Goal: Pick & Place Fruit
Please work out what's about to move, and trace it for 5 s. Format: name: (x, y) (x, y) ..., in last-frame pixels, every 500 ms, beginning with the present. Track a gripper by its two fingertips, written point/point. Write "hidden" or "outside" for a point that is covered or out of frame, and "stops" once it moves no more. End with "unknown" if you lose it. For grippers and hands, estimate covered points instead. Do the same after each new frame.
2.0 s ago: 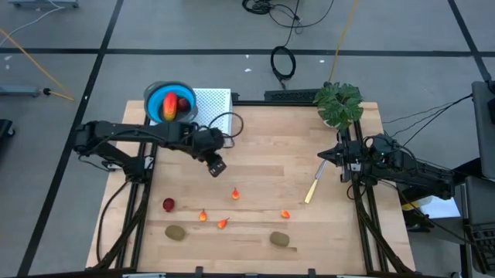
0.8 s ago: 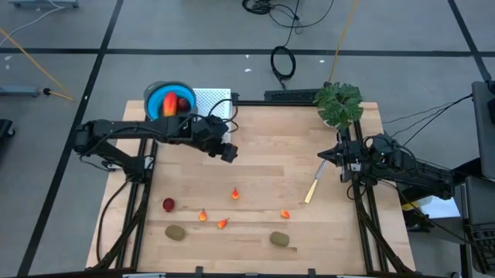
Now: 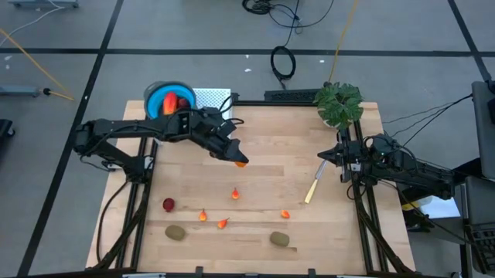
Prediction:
small orange: (241, 162) (231, 137) hidden hidden hidden hidden hidden (162, 112) (162, 112) hidden (162, 112)
robot's left gripper: (244, 160)/(248, 161) (232, 135)/(237, 136) (200, 107)/(207, 109) (167, 95)/(176, 96) (151, 98)/(161, 98) (152, 104)/(161, 104) (153, 106)/(163, 106) (151, 104)/(167, 106) (165, 105)/(178, 106) (186, 124)/(194, 126) (200, 142)/(203, 143)

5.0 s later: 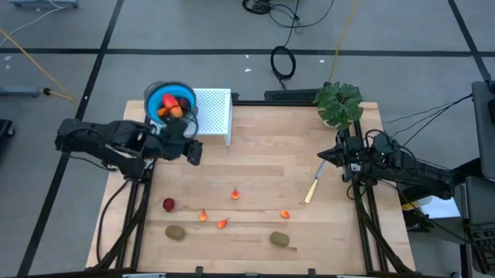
robot's left gripper: (200, 142)/(203, 143) (218, 155)/(219, 155) (223, 160)/(223, 161) (217, 164)/(217, 164) (202, 159)/(202, 159) (193, 161)/(193, 162) stops
robot's right gripper: (318, 155)/(318, 155) (318, 160)/(318, 160) (313, 163)/(313, 163) (308, 172)/(308, 172) (298, 178)/(298, 178) (287, 190)/(287, 190) (284, 201)/(284, 201) (285, 211)/(285, 209) (287, 217)/(285, 208) stops

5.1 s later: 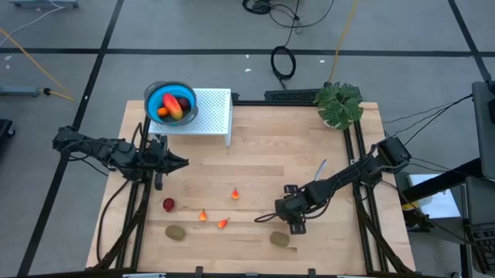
small red-orange pear: hidden hidden (272, 200) (267, 193) (258, 180) (249, 168) (250, 155) (253, 146) stops
robot's left gripper: (190, 162)/(190, 164) (190, 162)/(190, 164) (190, 162)/(190, 164) (190, 162)/(190, 164) (195, 162)/(195, 164) (205, 160)/(204, 166) (217, 156)/(217, 167) (231, 145)/(235, 156) (244, 141)/(250, 152) (249, 141)/(256, 151) (250, 140)/(257, 149)
robot's right gripper: (287, 220)/(286, 211) (288, 218)/(287, 212) (281, 213)/(281, 208) (258, 191)/(258, 186) (247, 174)/(247, 168) (247, 169)/(246, 163) (247, 156)/(248, 150) (251, 146)/(252, 142) stops

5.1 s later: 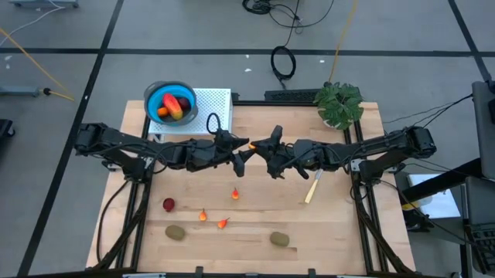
small red-orange pear: (252, 146) (252, 145) (252, 145) (251, 144) (247, 137) (232, 119) (212, 103) (201, 97) hidden hidden hidden
robot's left gripper: (250, 139)/(257, 148) (252, 139)/(258, 147) (254, 143)/(257, 146) (254, 143)/(256, 147) (250, 137)/(253, 141) (233, 115)/(236, 119) (212, 100)/(216, 104) (195, 92)/(199, 95) (187, 96)/(192, 96) (181, 98)/(185, 98) (175, 99)/(179, 99)
robot's right gripper: (252, 148)/(252, 143) (252, 148)/(252, 144) (252, 148)/(252, 143) (255, 147)/(256, 137) (268, 139)/(270, 131) (267, 149)/(268, 145) (266, 150)/(266, 150) (282, 147)/(282, 147) (292, 148)/(292, 148) stops

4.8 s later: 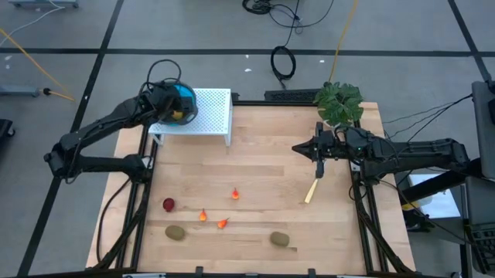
robot's left gripper: (176, 100)/(180, 99) (175, 100)/(180, 100) (175, 97)/(181, 98) (173, 95)/(182, 96) (189, 105)/(195, 107) (203, 133)/(206, 136) (207, 159)/(208, 161) (210, 177)/(210, 177) (212, 191)/(212, 191) (208, 206)/(208, 206) (200, 216)/(202, 216)
robot's right gripper: (292, 147)/(292, 147) (292, 147)/(292, 147) (292, 147)/(292, 147) (292, 147)/(292, 147) (292, 148)/(292, 148) (292, 148)/(292, 148) (292, 149)/(292, 149) (300, 149)/(300, 149) (311, 156)/(311, 156) (316, 161)/(316, 161) (318, 166)/(318, 166)

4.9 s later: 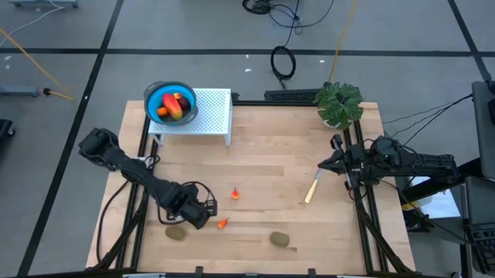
small red-orange pear: hidden hidden hidden hidden hidden hidden hidden hidden hidden (241, 203) (236, 171)
robot's left gripper: (201, 215)/(202, 215) (198, 215)/(206, 214) (198, 218)/(209, 217) (198, 216)/(208, 215) (197, 218)/(207, 217) (200, 217)/(206, 216) (220, 200)/(224, 200) (240, 187)/(243, 192) (248, 194)/(248, 202) (245, 204)/(244, 213) (242, 170)/(243, 174)

